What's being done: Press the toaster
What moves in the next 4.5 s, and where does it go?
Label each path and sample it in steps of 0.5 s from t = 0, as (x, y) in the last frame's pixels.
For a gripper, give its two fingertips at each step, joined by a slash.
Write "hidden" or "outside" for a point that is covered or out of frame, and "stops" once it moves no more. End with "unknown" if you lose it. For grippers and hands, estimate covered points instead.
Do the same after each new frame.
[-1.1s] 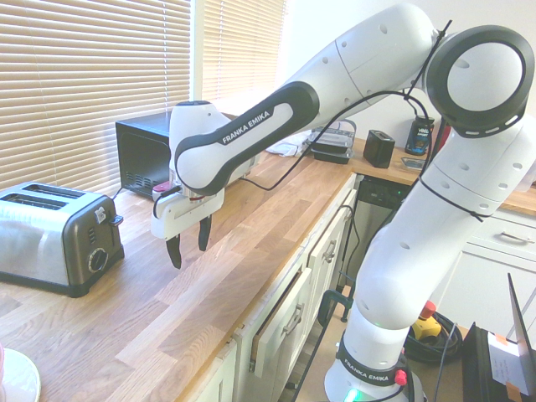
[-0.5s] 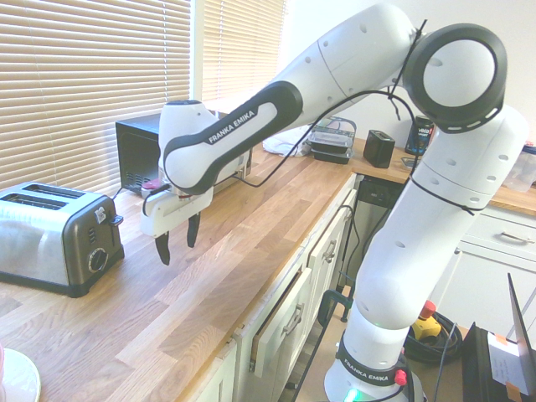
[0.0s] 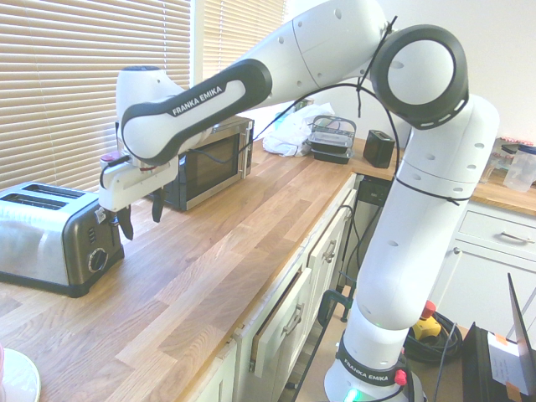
toaster lever: (117, 220) (117, 220) (117, 220) (117, 220) (117, 220) (117, 220) (118, 221) (118, 224) (118, 228) (119, 233)
robot gripper: (131, 240)/(157, 222) (111, 230)/(139, 213) (104, 229)/(131, 212) (107, 227)/(128, 213) (111, 224)/(123, 217) (112, 217)/(118, 214) (114, 217)/(118, 214) (117, 223)/(121, 221) (117, 228)/(121, 225) (117, 232)/(121, 229)

